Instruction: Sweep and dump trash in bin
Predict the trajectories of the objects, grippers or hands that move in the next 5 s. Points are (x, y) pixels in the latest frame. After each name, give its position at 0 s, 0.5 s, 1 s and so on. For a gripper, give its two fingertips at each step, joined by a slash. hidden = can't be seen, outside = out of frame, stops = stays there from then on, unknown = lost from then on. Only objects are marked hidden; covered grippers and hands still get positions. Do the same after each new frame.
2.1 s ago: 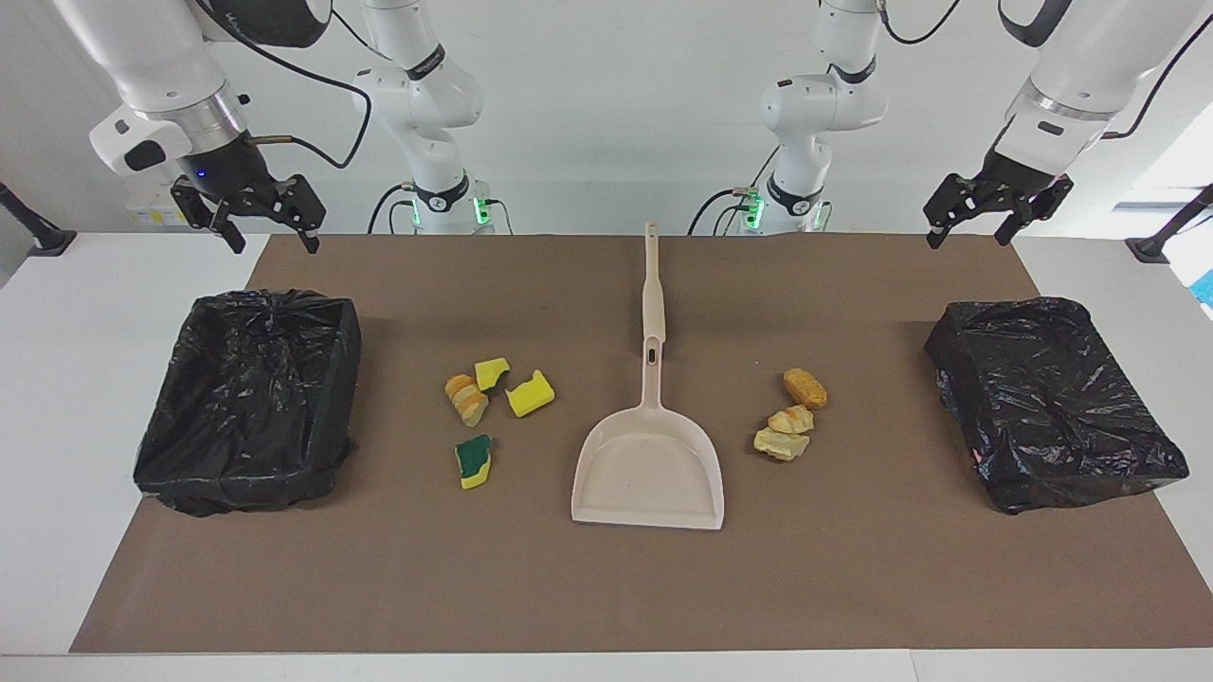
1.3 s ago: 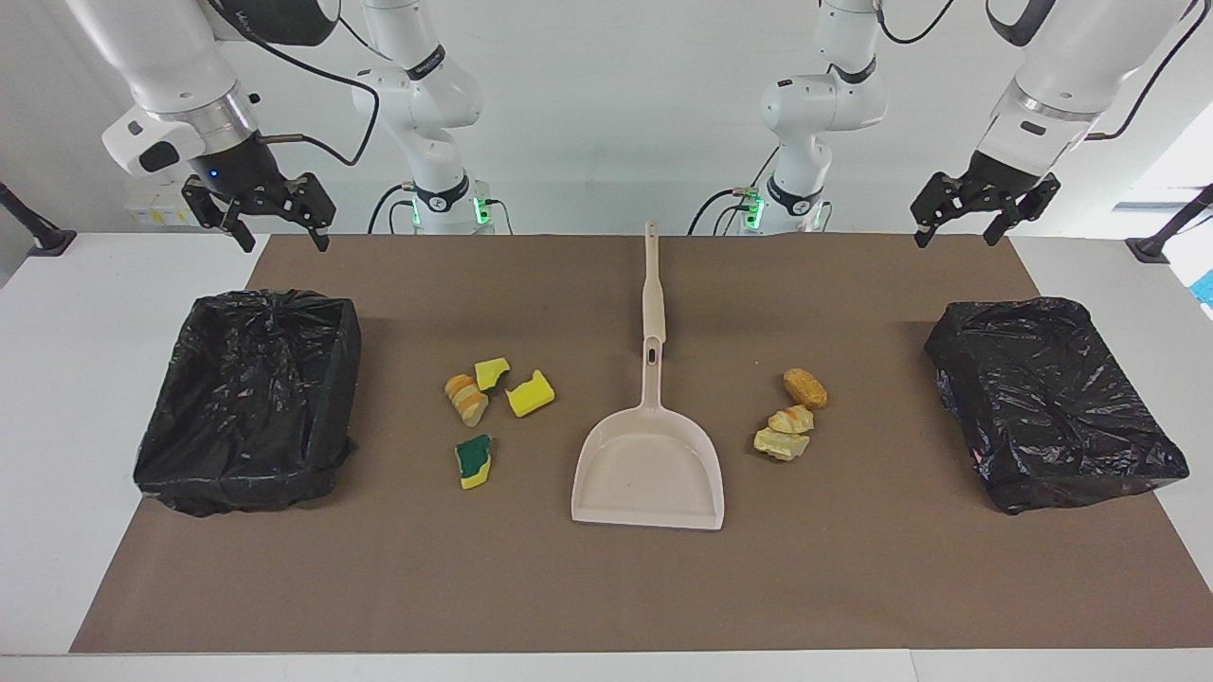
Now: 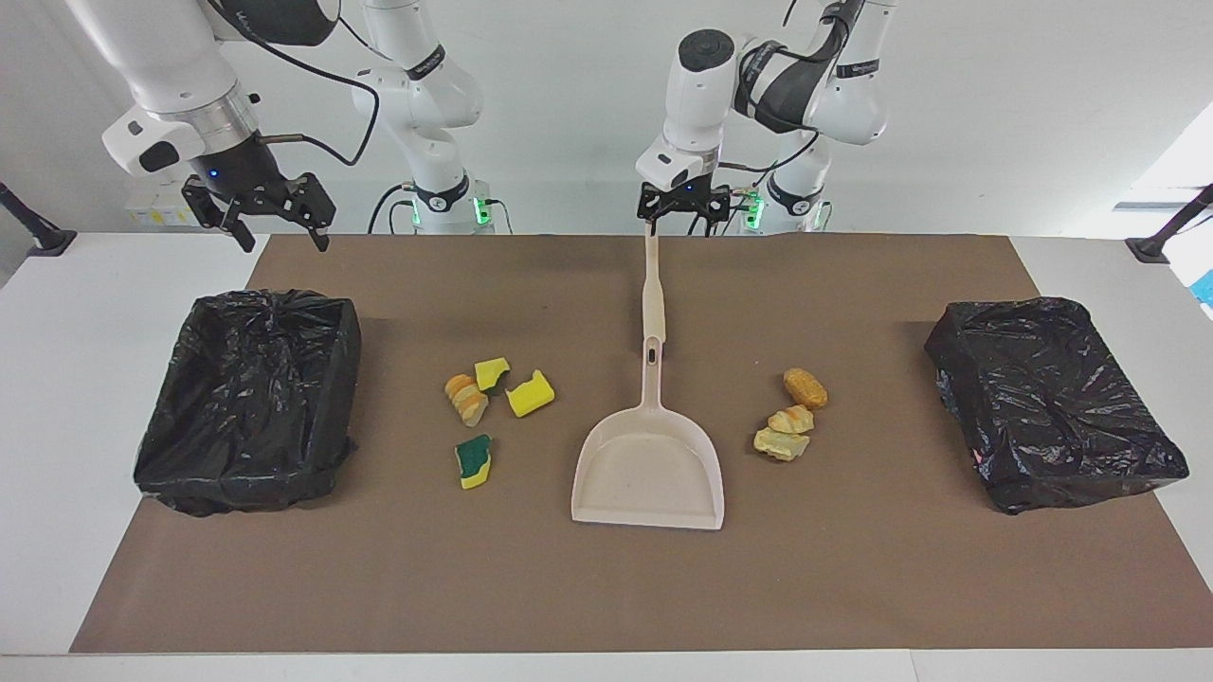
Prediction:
beige dustpan: (648, 460) (648, 460) (648, 460) (648, 460) (648, 460) (648, 460) (648, 460) (648, 460) (654, 463) (654, 459) (621, 419)
beige hand brush with black bristles: (652, 292) (652, 292) (653, 292) (674, 292) (728, 293) (801, 350) (879, 425) (881, 429) (879, 425) (883, 423) (869, 412)
robot's left gripper: (654, 233)/(704, 235) (628, 265)/(673, 266) (630, 262)/(665, 263) (655, 261)/(667, 261) (709, 244)/(723, 244) (818, 288)/(833, 290) (889, 375)/(904, 378) (878, 376)/(893, 379) (877, 373)/(892, 376) (872, 371)/(887, 372) (848, 362)/(862, 361)
robot's right gripper: (252, 247)/(321, 246) (252, 247)/(321, 246) (268, 244)/(337, 242) (312, 255)/(379, 254) (406, 316)/(469, 319) (533, 349)/(592, 354) (610, 365)/(663, 368) (625, 371)/(663, 372) (632, 377)/(650, 376) (610, 374)/(627, 370) (540, 357)/(553, 346)

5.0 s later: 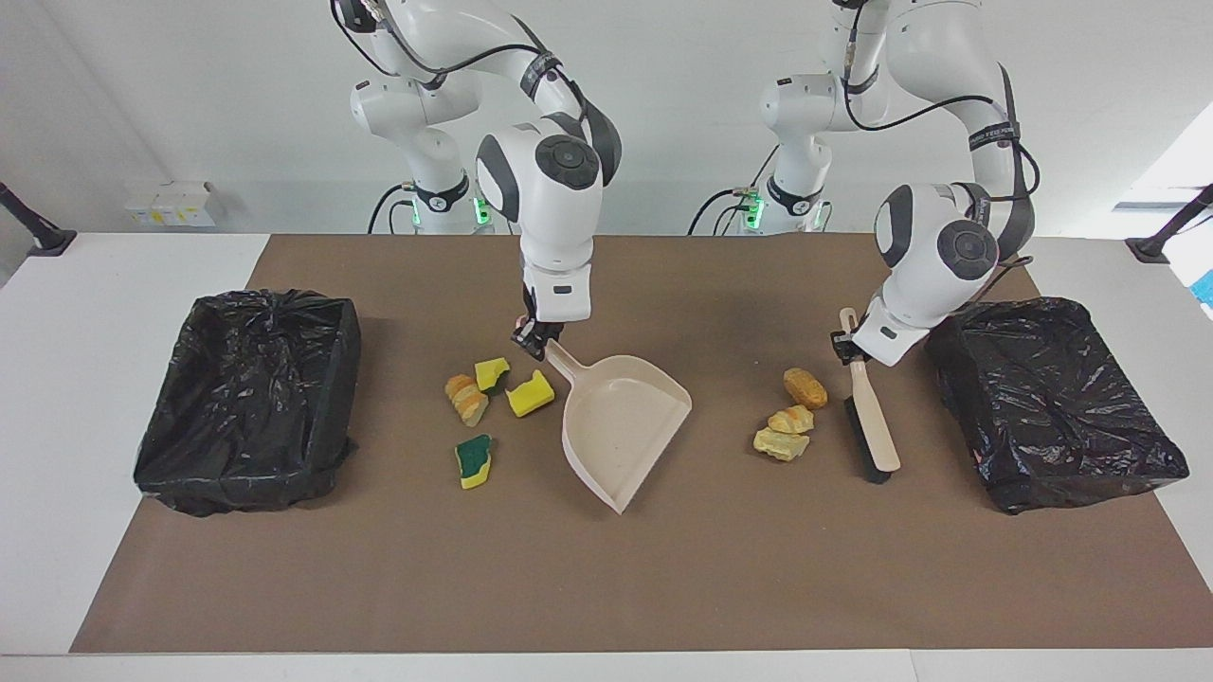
beige dustpan: (618, 415) (605, 404) (615, 403) (625, 402) (630, 402) (635, 401) (641, 394) (642, 394) (633, 393) (608, 382) (535, 378)
beige hand brush with black bristles: (868, 411) (864, 409) (815, 400) (764, 391) (739, 363) (732, 337) (766, 322) (710, 335) (696, 341) (740, 335) (735, 315)
brown bread roll: (806, 388) (806, 388) (774, 377) (742, 365) (731, 360) (728, 360) (730, 358) (665, 354) (651, 352) (634, 342) (575, 338)
small croissant: (790, 419) (790, 419) (761, 416) (730, 413) (684, 401) (648, 388) (652, 381) (648, 381) (641, 379) (619, 368) (551, 364)
croissant with pale underside: (781, 443) (781, 443) (758, 447) (735, 451) (685, 441) (647, 430) (658, 422) (659, 421) (650, 419) (623, 409) (546, 407)
robot's left gripper: (848, 362)/(862, 361) (845, 362)/(859, 361) (824, 356)/(837, 355) (757, 344)/(770, 345) (670, 319)/(683, 321) (705, 292)/(717, 288) (727, 291)/(737, 284) (682, 298)/(693, 296) (662, 303)/(675, 302) (738, 288)/(752, 286) (733, 268)/(747, 268)
robot's right gripper: (537, 359)/(548, 346) (514, 381)/(518, 365) (530, 394)/(531, 379) (537, 398)/(538, 382) (547, 399)/(547, 384) (547, 401)/(547, 385) (555, 398)/(553, 383) (556, 398)/(555, 383) (545, 402)/(544, 386) (519, 389)/(519, 373) (425, 363)/(431, 347)

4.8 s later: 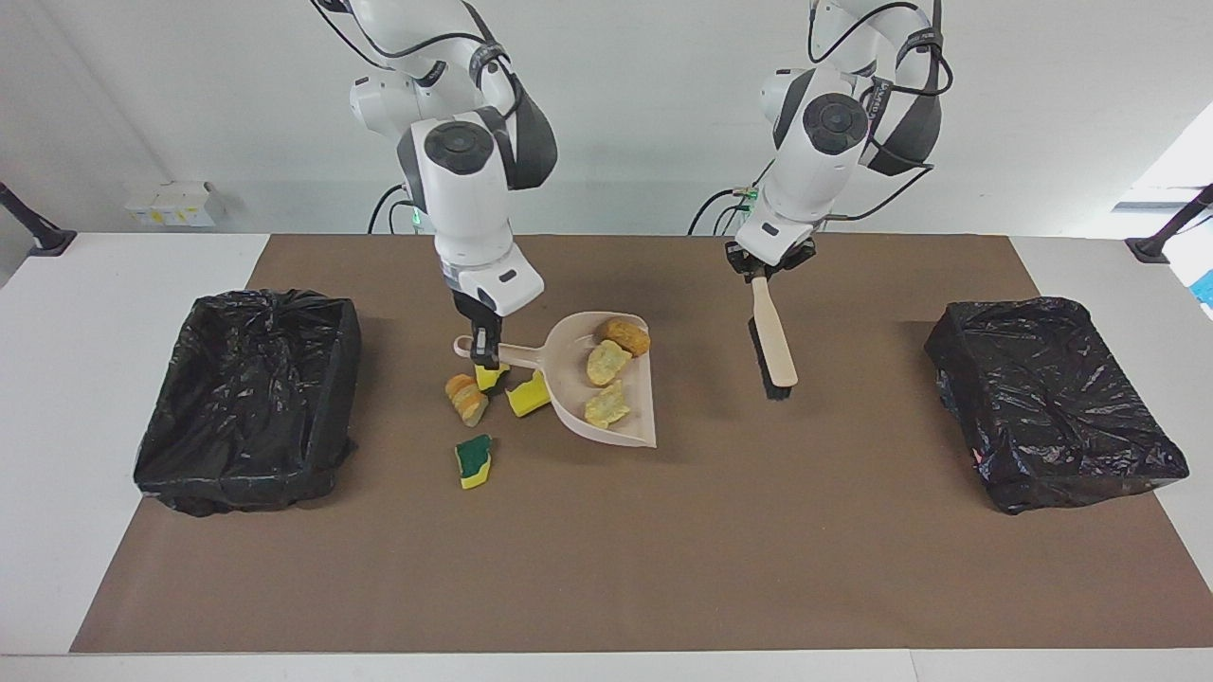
beige dustpan: (593, 375) (475, 381) (331, 368) (215, 336) (197, 332) (176, 328) (163, 329) (175, 315) (280, 342) (379, 400) (498, 447)
beige hand brush with black bristles: (770, 330) (699, 300) (654, 292) (657, 299) (647, 299) stops
brown bread roll: (625, 335) (522, 341) (384, 330) (277, 305) (285, 317) (318, 335) (318, 335) (318, 335) hidden hidden (318, 335)
small croissant: (606, 362) (494, 366) (352, 353) (241, 322) (234, 333) (227, 337) (270, 369) (292, 395) hidden hidden (296, 400)
croissant with pale underside: (606, 404) (482, 411) (335, 398) (224, 368) (214, 376) (206, 379) (246, 414) (258, 434) stops
robot's left gripper: (749, 279)/(764, 278) (684, 256)/(698, 256) (640, 254)/(653, 254) (645, 262)/(657, 262) (633, 264)/(669, 263) (672, 290)/(719, 284) (772, 308)/(821, 305) (844, 297)/(898, 300) (881, 220)/(943, 226) (893, 217)/(956, 222) (899, 213)/(964, 216)
robot's right gripper: (486, 367)/(488, 352) (357, 366)/(364, 350) (213, 353)/(224, 337) (84, 305)/(96, 289) (72, 297)/(84, 281) (35, 282)/(49, 266) (23, 274)/(37, 257) (20, 249)/(36, 233) (170, 275)/(188, 261) (317, 299)/(339, 292) (494, 346)/(514, 344)

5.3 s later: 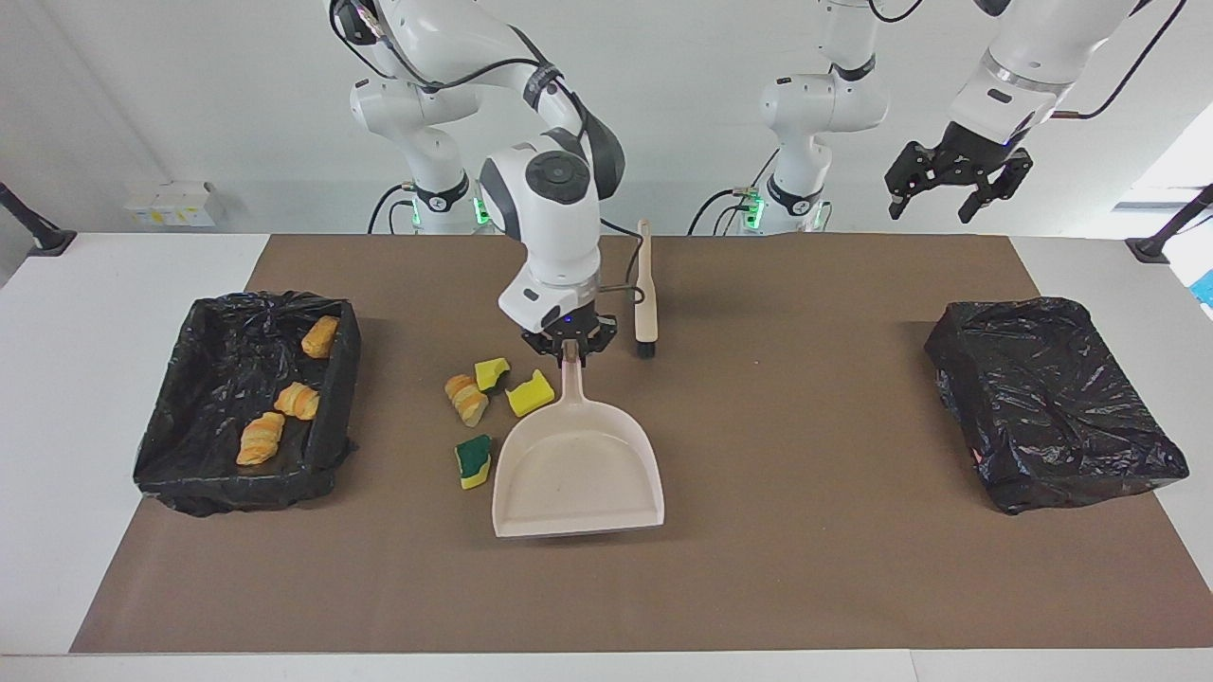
beige dustpan: (576, 464) (647, 477) stops
beige hand brush with black bristles: (644, 299) hidden hidden hidden (644, 299) (644, 299) (644, 299) (644, 299) (634, 296) (595, 296) (537, 309)
robot's right gripper: (560, 365)/(579, 364) (638, 383)/(656, 384) (628, 390)/(673, 391) (612, 344)/(668, 346) (611, 301)/(664, 304) (629, 277)/(677, 278) (633, 267)/(676, 269) (634, 258)/(667, 261) (635, 259)/(648, 260) (601, 251)/(614, 255) (545, 258)/(559, 261)

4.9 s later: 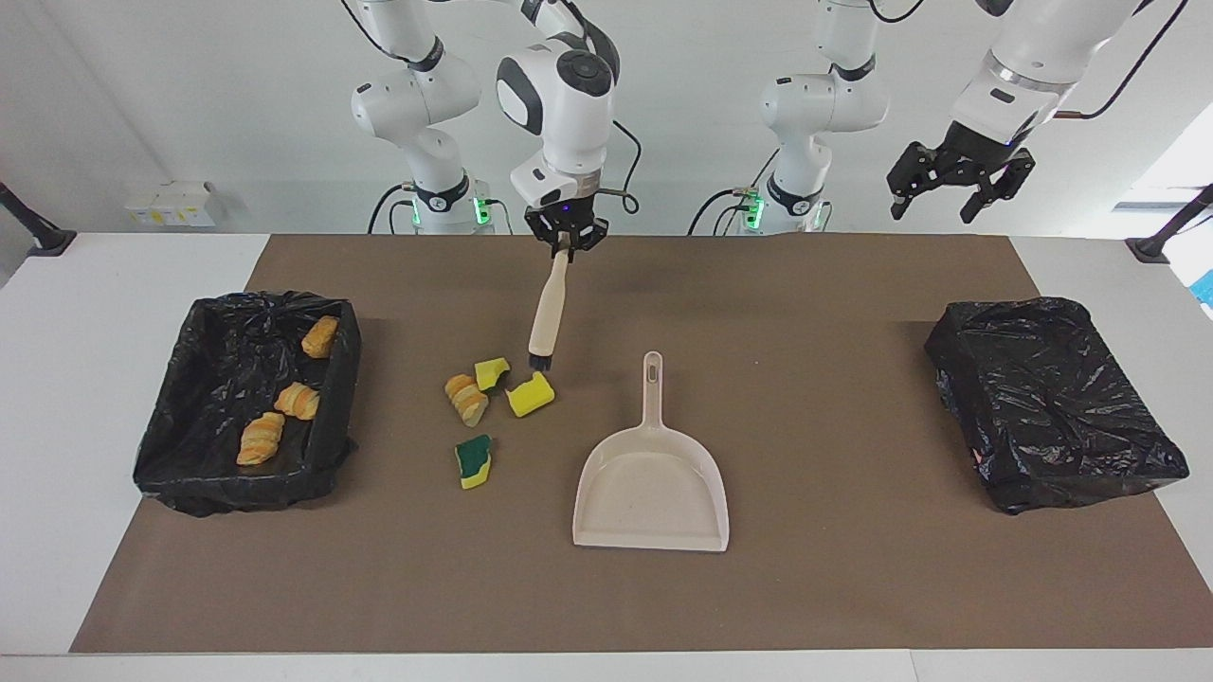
beige dustpan: (650, 481) (650, 481) (650, 481) (650, 481) (650, 481) (650, 481) (650, 481) (650, 481) (660, 474) (748, 421) (775, 386)
beige hand brush with black bristles: (550, 305) (487, 324) (443, 338) (425, 345) (427, 350) (421, 356) (422, 358) (433, 368) (488, 357) (515, 347) (490, 369)
orange striped croissant: (466, 398) (466, 398) (466, 398) (466, 398) (466, 398) (466, 398) (466, 398) (472, 397) (518, 391) (547, 386) (553, 385)
small yellow sponge piece: (491, 373) (491, 373) (491, 373) (491, 373) (491, 373) (491, 373) (491, 373) (497, 373) (542, 367) (566, 359) (570, 356)
larger yellow sponge piece: (531, 394) (531, 394) (531, 394) (531, 394) (531, 394) (531, 394) (531, 394) (533, 394) (557, 392) (586, 390) (593, 390)
robot's left gripper: (902, 214)/(967, 217) (902, 214)/(967, 217) (901, 214)/(966, 216) (809, 242)/(876, 252) (676, 343)/(735, 352) (624, 382)/(677, 388) (613, 379)/(665, 386) (631, 388)/(662, 391) (674, 380)/(693, 385) (818, 323)/(836, 335) (872, 324)/(883, 339)
robot's right gripper: (556, 257)/(570, 260) (488, 271)/(503, 273) (433, 285)/(448, 286) (418, 291)/(432, 291) (417, 298)/(432, 297) (412, 304)/(426, 303) (412, 305)/(427, 303) (417, 315)/(432, 314) (477, 305)/(490, 303) (524, 291)/(538, 291) (482, 309)/(497, 308)

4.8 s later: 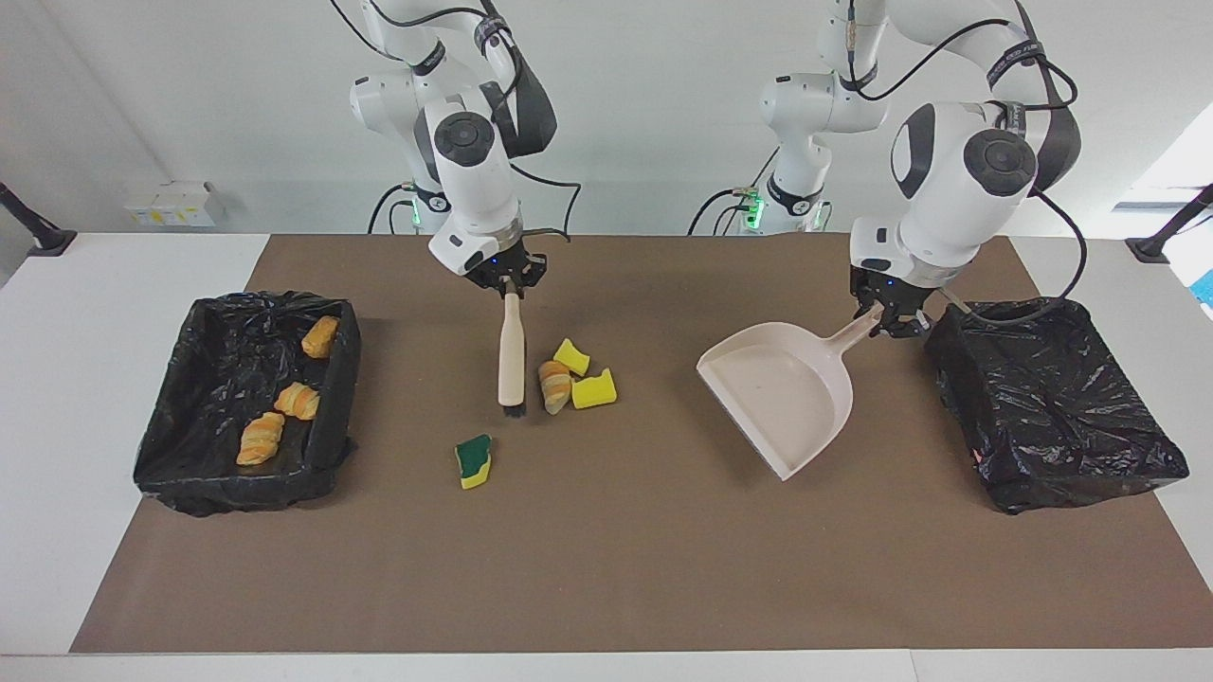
beige dustpan: (788, 386) (748, 386) (730, 386) (724, 383) (701, 372) (682, 364) (682, 364) (682, 364) (684, 365) (689, 368) (696, 368)
beige hand brush with black bristles: (512, 349) (448, 408) (445, 440) (491, 420) (511, 393) (494, 379) (514, 370) (586, 366) (622, 360) (593, 342) (534, 316)
orange striped croissant: (553, 385) (553, 385) (553, 385) (556, 382) (565, 375) (572, 369) (573, 369) (641, 363) (696, 358) (702, 357) (711, 356)
small yellow sponge piece: (570, 356) (570, 356) (570, 356) (572, 355) (573, 347) (574, 341) (574, 341) (584, 339) stops
larger yellow sponge piece: (593, 390) (593, 390) (593, 390) (596, 389) (608, 382) (618, 377) (618, 377) (659, 379) (700, 383) (711, 386) (720, 386)
green and yellow sponge piece: (474, 460) (474, 460) (478, 458) (517, 429) (547, 407) (555, 402) (559, 401) (611, 395) (660, 390) (673, 390) (680, 388)
robot's left gripper: (864, 319)/(878, 333) (832, 337)/(842, 351) (804, 334)/(814, 348) (802, 332)/(812, 345) (767, 320)/(775, 334) (757, 317)/(765, 330) (757, 317)/(765, 330) (757, 317)/(766, 330) (757, 317)/(766, 331) (769, 322)/(778, 335) (777, 323)/(785, 337)
robot's right gripper: (503, 298)/(518, 297) (419, 354)/(434, 352) (402, 406)/(416, 399) (441, 387)/(452, 378) (495, 344)/(507, 337) (464, 327)/(479, 325) (505, 318)/(518, 318) (582, 312)/(595, 311) (635, 317)/(648, 315) (563, 292)/(577, 292) (529, 262)/(542, 262)

